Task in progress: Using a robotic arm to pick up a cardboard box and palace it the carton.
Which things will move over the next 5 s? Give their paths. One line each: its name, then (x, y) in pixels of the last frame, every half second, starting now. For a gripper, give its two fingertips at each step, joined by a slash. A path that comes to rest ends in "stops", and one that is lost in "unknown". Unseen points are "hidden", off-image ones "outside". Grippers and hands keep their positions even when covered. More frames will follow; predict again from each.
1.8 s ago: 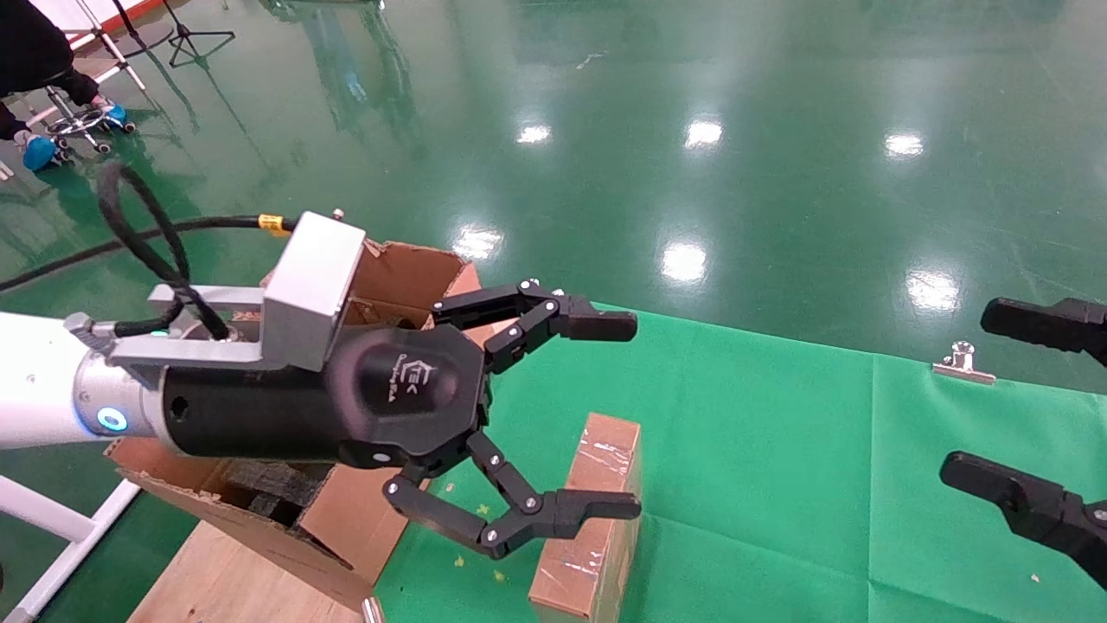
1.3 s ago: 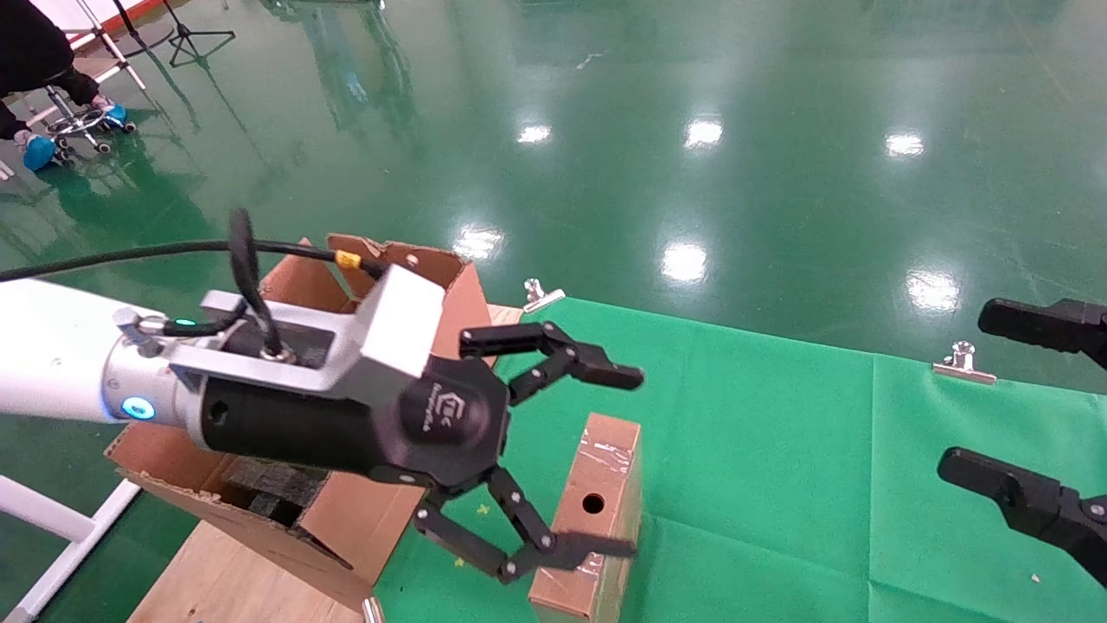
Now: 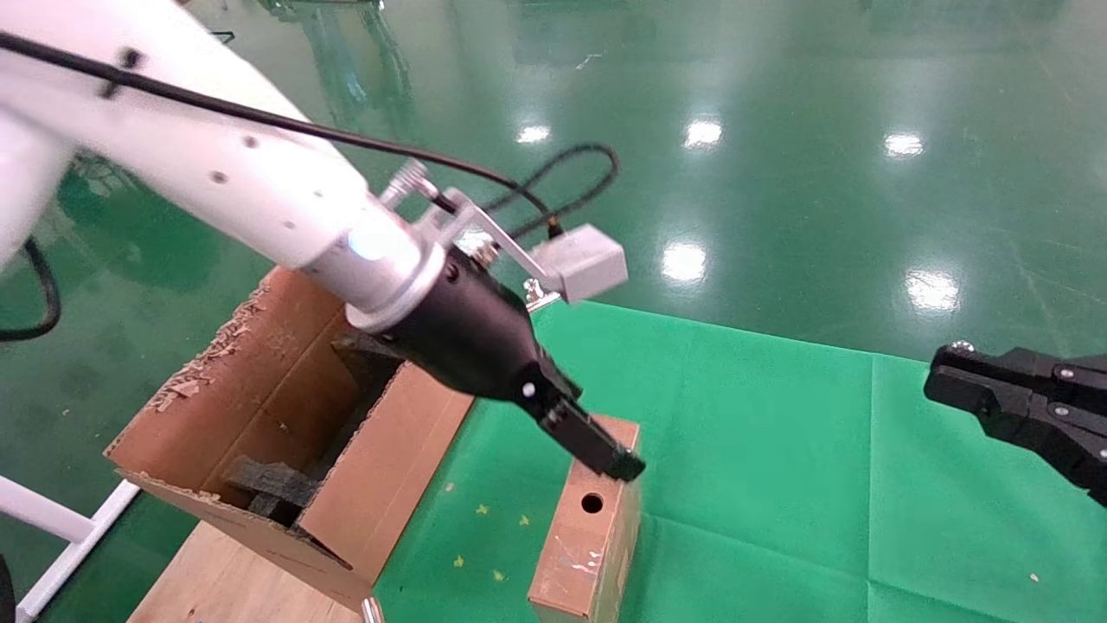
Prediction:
small brown cardboard box: (590, 523) (590, 523) (590, 523) (586, 522) (569, 517) (522, 496) (355, 405) (227, 345) (254, 383) (265, 394) (274, 401)
robot's left gripper: (645, 493)/(604, 419) (653, 560)/(604, 485) (651, 579)/(604, 504) (650, 579)/(604, 505) (646, 573)/(609, 513) (586, 445)/(568, 418) (364, 227)/(350, 213) (260, 318)/(247, 306) (269, 353)/(258, 344) (277, 378)/(265, 370) (277, 377)/(262, 367)

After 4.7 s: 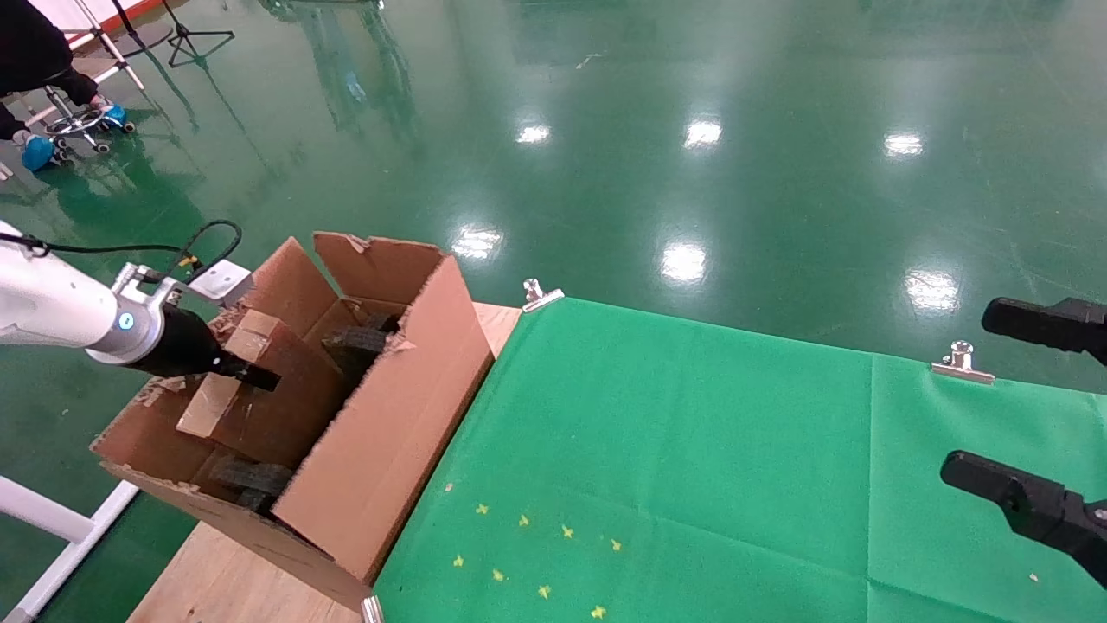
small brown cardboard box: (265, 396) (280, 405) (325, 440) stops
robot's left gripper: (276, 378)/(264, 369) (279, 378)/(260, 364) (325, 317)/(292, 294) (348, 266)/(305, 234) (421, 292)/(384, 256) (516, 327)/(487, 279) (590, 377)/(569, 304) (632, 486)/(629, 355) (632, 579)/(642, 401) (633, 561)/(640, 392) (633, 556)/(640, 390)

